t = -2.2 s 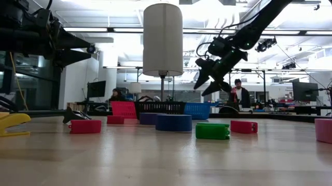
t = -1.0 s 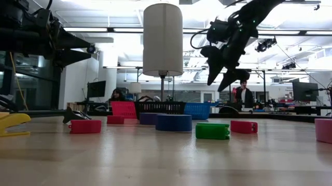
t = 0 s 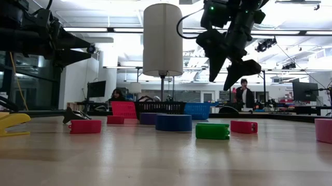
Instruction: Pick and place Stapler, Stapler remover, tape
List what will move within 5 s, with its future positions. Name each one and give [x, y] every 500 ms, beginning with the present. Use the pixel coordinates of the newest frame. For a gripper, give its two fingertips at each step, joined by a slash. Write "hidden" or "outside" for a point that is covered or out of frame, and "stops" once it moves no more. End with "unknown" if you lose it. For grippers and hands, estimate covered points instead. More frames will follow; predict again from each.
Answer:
robot's right gripper: [212, 82]/[224, 90] [206, 79]/[218, 88] [195, 77]/[206, 89] [205, 80]/[217, 91] [229, 88]/[241, 97] [243, 112]/[254, 116] [238, 123]/[249, 126] [234, 118]/[246, 121] [227, 122]/[242, 126] [234, 130]/[246, 133] [242, 133]/[248, 134]

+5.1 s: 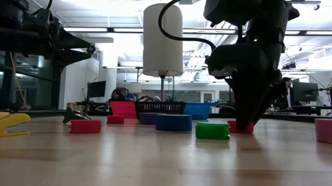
red staple remover: [241, 127] [208, 100] [187, 86] [175, 91] [172, 99] hidden hidden hidden hidden hidden hidden
robot's right gripper: [244, 133]/[248, 134] [217, 102]/[219, 104] [182, 85]/[185, 87] [176, 91]/[177, 92] [172, 102]/[173, 101] [178, 105]/[178, 104] [181, 95]/[183, 96] [191, 89]/[192, 92] [205, 81]/[201, 88] [228, 77]/[219, 85] [222, 100]/[218, 103]

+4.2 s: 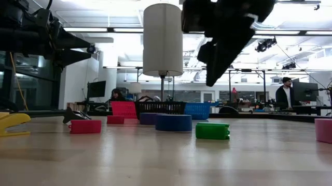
green staple remover: [213, 131] [213, 131] [213, 131] [212, 132] [212, 132] [203, 117] [192, 98] [181, 83] [172, 86] [169, 89] [172, 99]
robot's right gripper: [216, 77]/[210, 85] [234, 78]/[225, 87] [220, 110]/[216, 112] [216, 124]/[213, 124] [212, 135]/[208, 132] [215, 135]/[213, 134] [204, 112]/[203, 113] [182, 83]/[181, 84] [171, 87]/[171, 88] [170, 87]/[172, 88] [170, 101]/[173, 102]

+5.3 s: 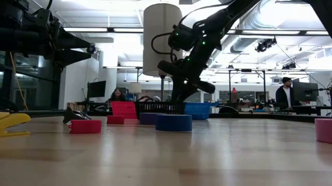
pink tape roll: [328, 131] [328, 131] [328, 131] [328, 131] [328, 131] [328, 131] [328, 130] [328, 125] [285, 97] [210, 47] [183, 21]
robot's left gripper: [90, 57]/[89, 47] [90, 57]/[89, 47] [90, 57]/[89, 47] [90, 57]/[89, 47] [90, 57]/[89, 47] [90, 57]/[89, 47] [90, 57]/[89, 47] [90, 57]/[89, 47] [90, 57]/[89, 47] [90, 54]/[90, 43] [91, 41]/[90, 27]
robot's right gripper: [172, 102]/[176, 104] [172, 103]/[180, 106] [173, 95]/[182, 100] [201, 86]/[208, 90] [248, 85]/[253, 90] [325, 95]/[320, 102] outside outside [289, 115]/[289, 116] [196, 50]/[196, 51] [177, 33]/[177, 34]

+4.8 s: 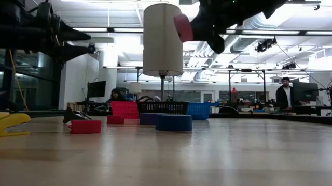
pink tape roll: [184, 28] [181, 11] [178, 2] [175, 3] [170, 4] [163, 6] [160, 7] [159, 8] [153, 14] [144, 32] [134, 57]
robot's left gripper: [91, 50]/[90, 38] [97, 29]/[97, 14] [137, 9]/outside outside [162, 0]/outside [162, 1]/outside outside outside outside [137, 29]/[138, 28] [126, 60]/[127, 59]
robot's right gripper: [179, 36]/[179, 37] [173, 15]/[173, 17] [173, 2]/[172, 4] [172, 10]/[172, 12] [165, 10]/[165, 12] [159, 14]/[159, 16] [157, 16]/[157, 18] [157, 17]/[157, 19] [163, 9]/[165, 20] [182, 15]/[184, 24] [188, 22]/[190, 31]

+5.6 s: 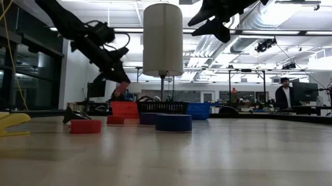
pink tape roll: [122, 87] [122, 89] [125, 91] [126, 93] [125, 96] [125, 99] [125, 99] [126, 98] hidden hidden hidden
robot's left gripper: [129, 84]/[130, 83] [130, 89]/[131, 88] [127, 87]/[128, 86] [131, 93]/[132, 91] [130, 97]/[133, 92] [129, 98]/[133, 91] [126, 99]/[130, 92] [127, 94]/[133, 89] [118, 86]/[123, 82] [110, 70]/[115, 65] [109, 58]/[114, 52]
robot's right gripper: [188, 26]/[191, 35] [188, 27]/[192, 35] [188, 29]/[192, 36] [188, 29]/[192, 37] [188, 29]/[192, 37] [188, 28]/[192, 36] [188, 29]/[192, 37] [190, 31]/[194, 39] [198, 27]/[203, 34] [219, 21]/[225, 27] [215, 25]/[220, 32]

